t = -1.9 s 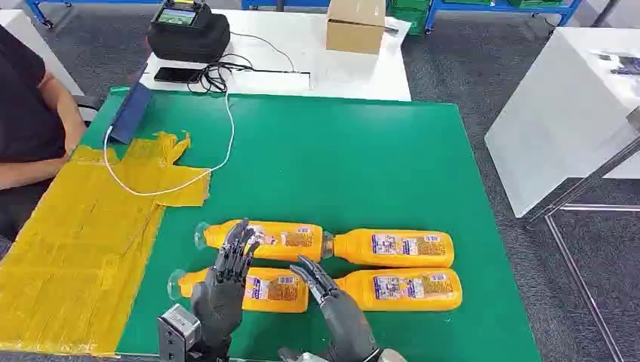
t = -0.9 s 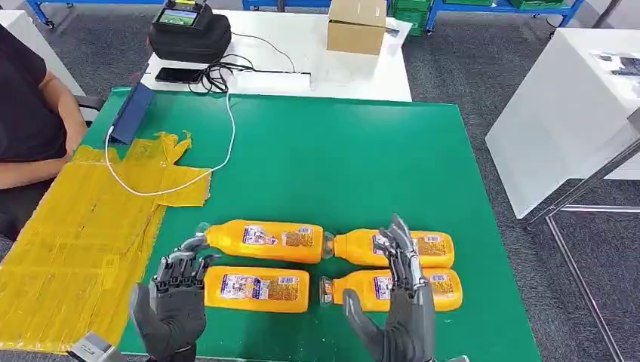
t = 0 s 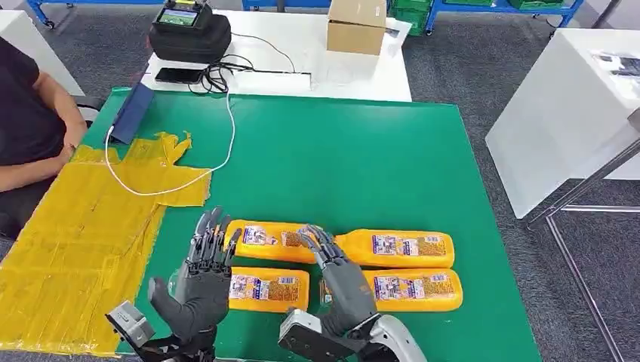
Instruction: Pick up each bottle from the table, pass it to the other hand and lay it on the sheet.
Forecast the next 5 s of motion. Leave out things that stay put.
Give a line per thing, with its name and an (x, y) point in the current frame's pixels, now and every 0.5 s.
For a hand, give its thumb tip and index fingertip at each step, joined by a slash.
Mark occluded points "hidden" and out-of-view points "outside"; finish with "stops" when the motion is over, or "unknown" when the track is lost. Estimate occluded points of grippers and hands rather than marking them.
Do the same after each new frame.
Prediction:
orange detergent bottle: (242, 289) (242, 289) (242, 289) (242, 289) (238, 284) (246, 258) (270, 255) (244, 266) (217, 277) (232, 288) (195, 257)
left robot hand: (154, 281)/(205, 213) (171, 274)/(221, 210) (175, 270)/(225, 209) (171, 263)/(221, 205) (133, 261)/(173, 208) (99, 262)/(121, 221) (120, 264)/(109, 242) (163, 268)/(146, 226) (206, 273)/(182, 210) (228, 290)/(205, 232) (228, 266)/(188, 225)
right robot hand: (295, 312)/(299, 235) (273, 314)/(276, 247) (255, 316)/(258, 258) (242, 321)/(244, 266) (235, 312)/(240, 264) (247, 290)/(258, 246) (271, 304)/(288, 246) (255, 320)/(266, 255) (240, 336)/(243, 263) (247, 346)/(250, 272) (253, 354)/(253, 264)
human hand on the left: (70, 147)/(78, 156) (62, 151)/(72, 158) (58, 151)/(69, 158) (57, 153)/(69, 159) (50, 156)/(62, 161) (44, 159)/(55, 164) (60, 152)/(74, 152) (57, 143)/(76, 145) (54, 135)/(79, 137) (50, 165)/(62, 171) (47, 149)/(59, 154)
human hand on the right: (80, 142)/(70, 154) (107, 109)/(115, 109) (112, 105)/(124, 103) (110, 108)/(122, 106) (111, 109)/(123, 107) (112, 110)/(124, 108) (110, 107)/(122, 105) (88, 126)/(87, 129) (66, 145)/(52, 153) (16, 177)/(0, 184) (20, 184)/(3, 195)

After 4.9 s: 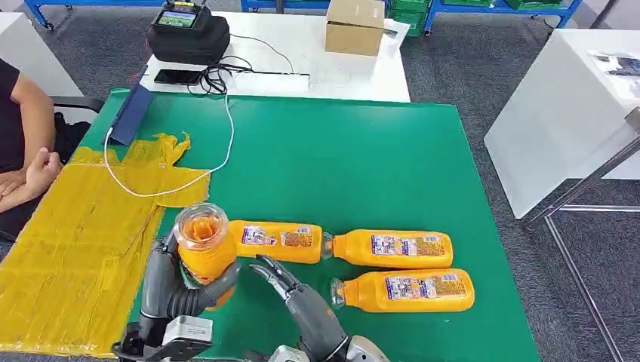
orange detergent bottle: (207, 257) (148, 256) (129, 252) (118, 251) (117, 253) (117, 252) (101, 258) (22, 252) (0, 252) (4, 178) (77, 134)
orange detergent bottle: (262, 240) (262, 240) (263, 237) (262, 233) (260, 228) (257, 225) (255, 237) (318, 176) (268, 175) (212, 220) (205, 237)
left robot hand: (237, 266)/(185, 226) (191, 265)/(198, 219) (177, 263)/(192, 215) (182, 257)/(197, 205) (199, 235)/(212, 186) (194, 213)/(222, 170) (203, 188)/(228, 152) (83, 180)/(118, 135) (127, 205)/(154, 149) (185, 224)/(172, 180) (191, 255)/(196, 191)
right robot hand: (250, 354)/(250, 265) (264, 352)/(263, 260) (274, 318)/(278, 240) (281, 276)/(292, 214) (272, 241)/(291, 193) (250, 245)/(269, 209) (262, 255)/(274, 221) (302, 224)/(333, 192) (263, 244)/(296, 190) (221, 292)/(243, 226) (218, 306)/(237, 240)
human hand on the left: (44, 149)/(56, 155) (59, 149)/(70, 152) (61, 148)/(71, 151) (61, 148)/(71, 149) (44, 137)/(54, 142) (100, 181)/(113, 190) (130, 213)/(145, 224) (66, 230)/(92, 232) (2, 220)/(8, 232) outside outside
human hand on the right: (20, 184)/(3, 195) (22, 182)/(4, 194) (22, 181)/(4, 192) (21, 179)/(3, 189) (21, 183)/(6, 194) (20, 182)/(5, 194) (30, 182)/(14, 194) (28, 187)/(16, 195) (28, 187)/(17, 201) (30, 180)/(17, 196) (31, 181)/(19, 196)

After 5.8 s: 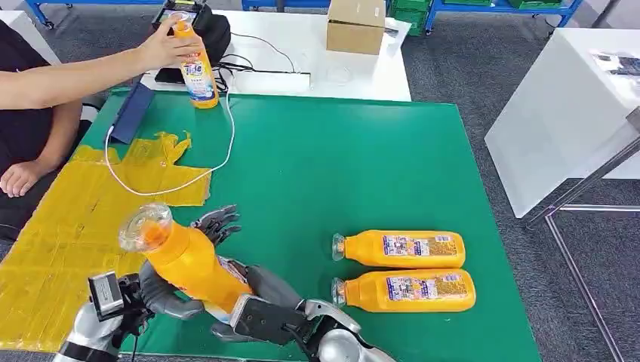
orange detergent bottle: (194, 264) (183, 276) (187, 274) (195, 265) (167, 244) (155, 233) (159, 221) (163, 212) (161, 219) (156, 226) (129, 226)
orange detergent bottle: (407, 290) (407, 290) (407, 290) (407, 290) (407, 290) (407, 290) (407, 290) (407, 290) (406, 288) (404, 284) (388, 274)
orange detergent bottle: (402, 248) (402, 248) (402, 248) (402, 248) (402, 248) (402, 248) (402, 248) (402, 248) (401, 246) (398, 239) (392, 228)
left robot hand: (200, 305)/(234, 208) (196, 318)/(234, 242) (200, 316)/(222, 250) (215, 297)/(221, 241) (173, 265)/(173, 220) (158, 262)/(164, 209) (174, 249)/(175, 195) (188, 238)/(185, 182) (195, 236)/(191, 179) (204, 232)/(199, 176) (211, 241)/(210, 182)
right robot hand: (213, 328)/(228, 262) (211, 333)/(222, 268) (211, 335)/(228, 272) (243, 319)/(249, 245) (317, 313)/(321, 229) (377, 344)/(373, 265) (384, 348)/(389, 273) (390, 349)/(402, 278) (391, 335)/(409, 270) (388, 320)/(410, 263) (369, 304)/(395, 256)
human hand on the left: (178, 17)/(200, 41) (70, 34)/(84, 43) (74, 145)/(80, 153) (73, 152)/(78, 160) (72, 154)/(77, 162) (70, 151)/(76, 159) (60, 137)/(69, 143) (60, 133)/(69, 141) (98, 170)/(98, 191) (122, 201)/(115, 230) (99, 197)/(98, 217)
human hand on the right: (32, 183)/(21, 196) (32, 184)/(21, 197) (26, 195)/(16, 207) (25, 198)/(15, 209) (25, 198)/(15, 210) (25, 198)/(15, 210) (24, 199)/(14, 210) (23, 198)/(13, 209) (24, 193)/(13, 205) (23, 192)/(11, 204) (20, 196)/(6, 208)

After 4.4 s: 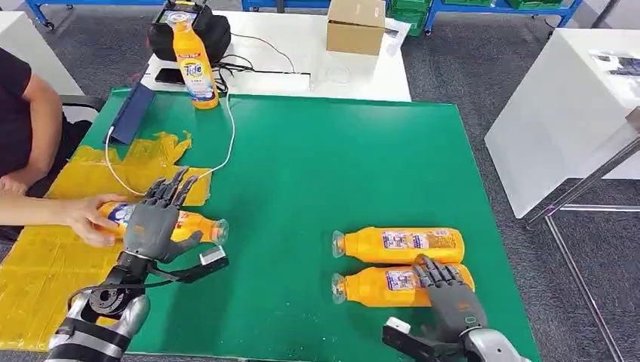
orange detergent bottle: (160, 224) (142, 229) (94, 219) (65, 214) (53, 216) (30, 218) (9, 221) (11, 202) (43, 141) (96, 104) (166, 87)
orange detergent bottle: (406, 286) (395, 278) (368, 260) (324, 258) (279, 278) (271, 302) (271, 313) (269, 323) (266, 330) (265, 336) (264, 339)
orange detergent bottle: (401, 245) (391, 227) stops
left robot hand: (200, 234)/(195, 177) (212, 232)/(208, 177) (209, 265)/(217, 194) (216, 288)/(229, 203) (234, 302)/(246, 205) (244, 319)/(262, 214) (251, 333)/(271, 226) (250, 344)/(277, 238) (245, 349)/(280, 252) (242, 351)/(283, 258) (241, 350)/(287, 257)
right robot hand: (392, 325)/(414, 265) (375, 307)/(399, 259) (354, 295)/(383, 248) (317, 298)/(346, 247) (275, 321)/(303, 261) (254, 345)/(294, 286) (252, 357)/(295, 301) (256, 360)/(295, 313) (257, 360)/(292, 323) (258, 360)/(290, 331) (258, 360)/(290, 337)
human hand on the left: (126, 198)/(119, 227) (108, 205)/(103, 229) (74, 176)/(84, 181) (79, 178)/(98, 174) (102, 204)/(125, 202) (74, 206)/(97, 204) (28, 203)/(46, 199) (3, 177)/(11, 185) (10, 103)/(19, 111) (63, 63)/(75, 72) (155, 53)/(171, 63)

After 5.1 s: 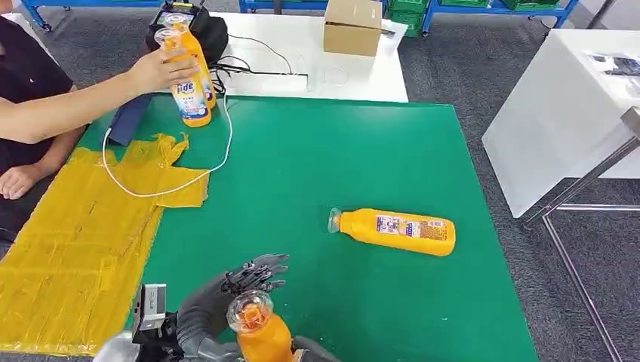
orange detergent bottle: (264, 340) (261, 344) (259, 348) (257, 348) (255, 346) (253, 345) (251, 344) (237, 325) (220, 301) (203, 277) (140, 236)
left robot hand: (241, 350)/(288, 257) (242, 347)/(284, 269) (243, 343)/(280, 280) (240, 349)/(283, 280) (238, 359)/(289, 274) (242, 356)/(278, 288) (246, 354)/(268, 301) (232, 334)/(244, 290) (214, 309)/(217, 272) (196, 285)/(190, 254) (184, 261)/(180, 218)
right robot hand: (258, 360)/(290, 338) (257, 360)/(287, 341) (256, 360)/(284, 344) (255, 360)/(283, 344) (255, 360)/(283, 342) (253, 360)/(281, 341) (252, 360)/(279, 341) (274, 360)/(292, 322) (302, 359)/(307, 297) (329, 358)/(323, 273) (395, 360)/(375, 269)
human hand on the left: (180, 50)/(197, 61) (134, 90)/(149, 98) (88, 129)/(100, 134) (59, 155)/(70, 158) stops
human hand on the right: (29, 185)/(17, 198) (26, 191)/(14, 204) (22, 197)/(11, 210) (19, 202)/(9, 214) stops

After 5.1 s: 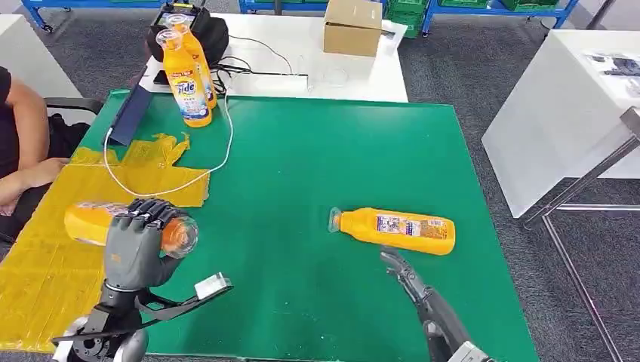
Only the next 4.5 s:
orange detergent bottle: (128, 228) (128, 248) (112, 231) (118, 214) (110, 216) (95, 217) (27, 211) (46, 157) (134, 94) (179, 96)
orange detergent bottle: (394, 230) (394, 230) (395, 230) (396, 229) (395, 225) (391, 217) (362, 198) (293, 215) (231, 253) (240, 266)
left robot hand: (181, 256)/(178, 211) (181, 260)/(186, 222) (174, 252)/(173, 203) (201, 239)/(197, 185) (229, 227)/(223, 179) (235, 220)/(245, 180) (210, 231)/(236, 194) (217, 262)/(240, 201) (248, 287)/(258, 200) (260, 300)/(264, 224)
right robot hand: (408, 360)/(386, 268) (433, 292)/(421, 221) (409, 263)/(431, 202) (406, 250)/(430, 204) (398, 246)/(422, 209) (392, 237)/(414, 207) (364, 237)/(388, 202) (307, 270)/(325, 219) (255, 314)/(268, 251) (254, 325)/(272, 264)
human hand on the left: (59, 158)/(70, 160) (59, 158)/(70, 160) (52, 146)/(62, 149) (66, 147)/(81, 155) (114, 182)/(137, 195) (137, 207)/(160, 212) (50, 203)/(69, 200) (30, 131)/(47, 130) (101, 53)/(119, 61) (141, 61)/(163, 74)
human hand on the right: (18, 203)/(8, 215) (18, 203)/(8, 215) (21, 200)/(10, 213) (22, 197)/(11, 212) (22, 198)/(11, 210) (26, 195)/(15, 206) (30, 184)/(19, 197) stops

